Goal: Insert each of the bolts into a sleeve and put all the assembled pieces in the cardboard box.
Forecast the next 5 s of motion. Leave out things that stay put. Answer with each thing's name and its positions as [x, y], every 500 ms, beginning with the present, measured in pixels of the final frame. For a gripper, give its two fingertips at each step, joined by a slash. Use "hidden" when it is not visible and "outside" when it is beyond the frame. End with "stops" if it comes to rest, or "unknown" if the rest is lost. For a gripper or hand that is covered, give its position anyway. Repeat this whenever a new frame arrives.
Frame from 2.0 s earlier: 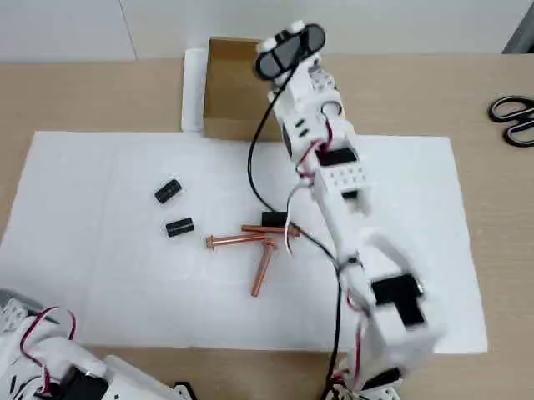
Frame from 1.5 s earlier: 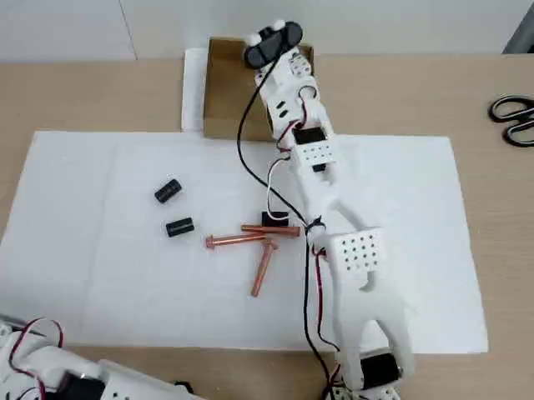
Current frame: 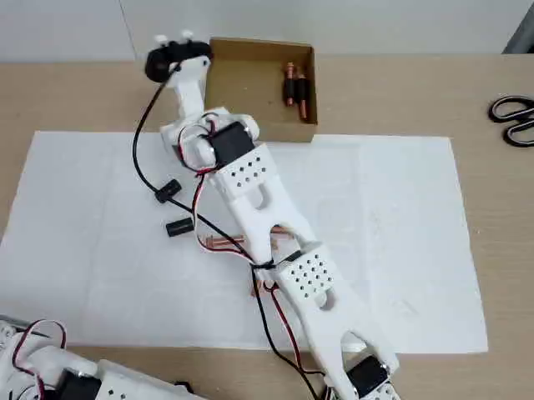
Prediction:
black sleeve: [168, 191] [168, 191] hidden hidden hidden hidden [203, 135] [265, 175] [327, 214] [330, 222] [330, 223]
left gripper: outside outside outside outside outside [9, 265]/[39, 255] [64, 210]/[97, 204] [119, 191]/[153, 188] [174, 171]/[209, 171] [178, 167]/[214, 165] [178, 167]/[214, 165]
right gripper: [175, 140]/[198, 133] [156, 171]/[180, 173] [155, 187]/[180, 191] [163, 186]/[179, 192] [173, 179]/[187, 185] [183, 149]/[198, 147] [198, 142]/[212, 135] [259, 177]/[273, 175] [320, 212]/[335, 214] [322, 220]/[338, 222] [322, 222]/[340, 223]

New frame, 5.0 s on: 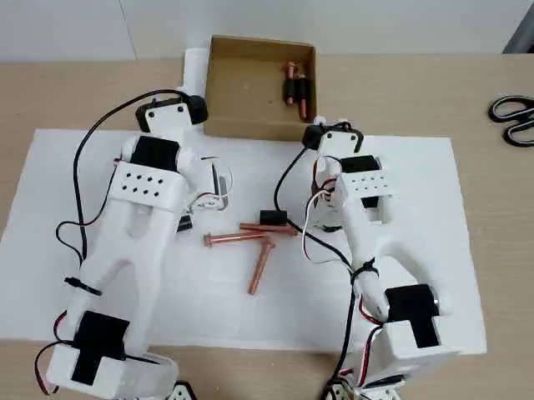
black sleeve: [330, 223] [330, 223] [331, 223] [332, 220] [332, 218] [373, 223] [407, 244] [411, 253] [411, 253] [411, 253] [385, 242]
copper bolt: [234, 238] [234, 238] [234, 238] [234, 238] [234, 238] [234, 238] [234, 238] [234, 238] [234, 238] [234, 239] [226, 209]
copper bolt: [260, 266] [260, 266] [260, 266] [260, 266] [260, 266] [260, 266] [260, 266] [260, 266] [260, 266] [262, 274] [261, 279]
left gripper: [178, 167]/[214, 165] [178, 167]/[214, 165] [178, 167]/[214, 165] [189, 168]/[226, 166] [200, 169]/[238, 167] [215, 204]/[246, 191] [214, 229]/[238, 214] [213, 250]/[230, 231] [215, 253]/[228, 233] [218, 246]/[227, 233] [211, 211]/[220, 201]
right gripper: [322, 222]/[340, 223] [317, 225]/[340, 224] [318, 216]/[340, 219] [321, 216]/[340, 218] [324, 216]/[340, 217] [364, 224]/[382, 225] [398, 247]/[416, 249] [401, 255]/[419, 258] [401, 255]/[419, 258] [401, 255]/[419, 258] [376, 246]/[394, 246]

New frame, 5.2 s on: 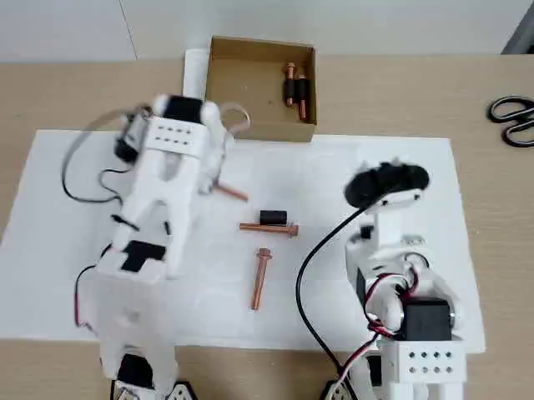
black sleeve: [368, 235] hidden [308, 164] [293, 166] [280, 172] [266, 177] [264, 179] [276, 174] [279, 174] [278, 175] [286, 168]
copper bolt: [221, 188] [207, 140] [213, 112] [247, 119] [254, 133] [261, 147] [262, 150] [258, 146] [257, 143] [260, 149] [280, 158]
left gripper: [206, 190]/[214, 179] [193, 134]/[205, 127] [202, 110]/[222, 109] [236, 117]/[261, 114] [243, 127]/[269, 127] [250, 138]/[276, 140] [250, 141]/[277, 144] [243, 139]/[271, 142] [241, 136]/[270, 138] [244, 142]/[272, 142] [257, 161]/[304, 189]
right gripper: [360, 240]/[377, 238] [312, 182]/[330, 175] [297, 160]/[317, 152] [282, 164]/[302, 155] [270, 171]/[289, 161] [258, 177]/[276, 167] [256, 179]/[274, 168] [267, 172]/[284, 161] [269, 172]/[286, 160] [268, 173]/[284, 161] [274, 167]/[294, 154]

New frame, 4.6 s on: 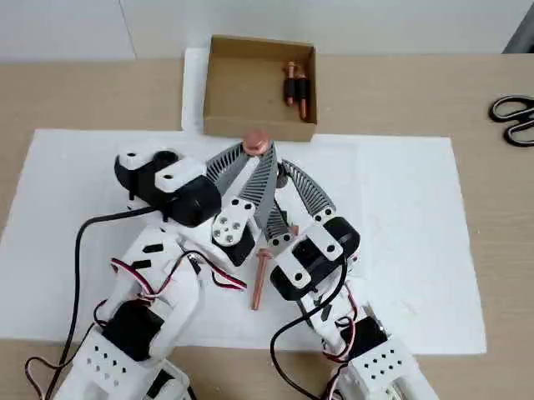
black sleeve: [278, 175] [288, 166] [298, 168] hidden hidden hidden hidden [279, 102] stops
copper bolt: [260, 150] [285, 160] [298, 166] hidden hidden hidden hidden [278, 95] stops
left gripper: [245, 143]/[272, 143] [259, 166]/[312, 200] [194, 124]/[264, 152] [85, 150]/[93, 151] [85, 163]/[93, 163] [86, 176]/[93, 176] [86, 189]/[93, 188] [42, 216]/[50, 214] [18, 229]/[26, 227] [3, 237]/[10, 234] [3, 237]/[10, 234]
right gripper: [268, 173]/[284, 161] [275, 165]/[296, 152] [286, 163]/[306, 153] [299, 73]/[315, 69] [289, 80]/[306, 76] [279, 87]/[298, 83] [269, 93]/[290, 90] [203, 139]/[224, 128] [181, 192]/[188, 172] [172, 236]/[166, 209] [176, 235]/[171, 213]

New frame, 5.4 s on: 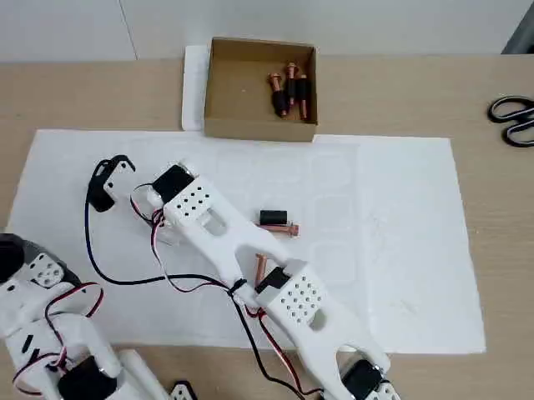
black sleeve: hidden hidden hidden hidden [313, 122] hidden hidden hidden hidden hidden [355, 185]
left gripper: [3, 237]/[10, 234] [4, 237]/[11, 235] [7, 238]/[14, 236] [90, 210]/[103, 210] [167, 168]/[200, 168] [207, 188]/[227, 197] [247, 208]/[254, 226] [281, 223]/[277, 249] [284, 218]/[281, 242] [278, 197]/[276, 215] [272, 175]/[271, 189]
right gripper: [179, 234]/[175, 216] [182, 226]/[178, 211] [189, 209]/[183, 194] [272, 131]/[287, 124] [307, 132]/[325, 124] [360, 166]/[378, 162] [413, 199]/[431, 200] [456, 225]/[473, 231] [446, 222]/[464, 227] [400, 207]/[420, 208] [355, 192]/[375, 189]

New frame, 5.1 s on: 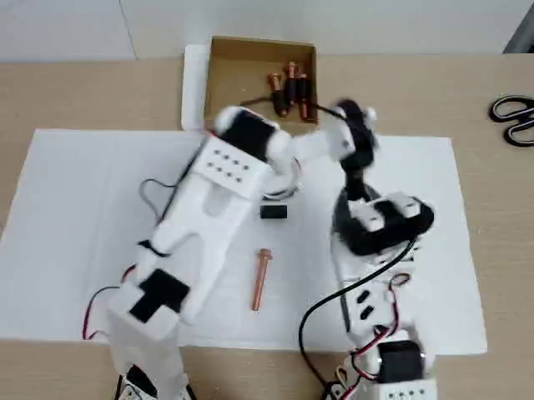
black sleeve: [355, 185] [341, 164] [318, 169] [316, 173] [316, 174] [316, 173] [316, 173] [316, 173] [316, 173] hidden hidden
copper bolt: hidden [250, 94] [277, 63] [276, 87] [295, 130] [305, 135] [311, 134] [315, 133] [316, 138] [318, 144] [318, 152]
left gripper: [271, 171]/[270, 183] [240, 92]/[257, 97] [257, 48]/[285, 53] [252, 72]/[280, 69] [275, 114]/[301, 114] [286, 118]/[312, 120] [293, 116]/[319, 120] [300, 115]/[325, 120] [302, 122]/[327, 128] [305, 129]/[330, 137] [306, 138]/[330, 146]
right gripper: [345, 189]/[366, 185] [331, 171]/[353, 163] [308, 177]/[329, 168] [306, 179]/[327, 170] stops

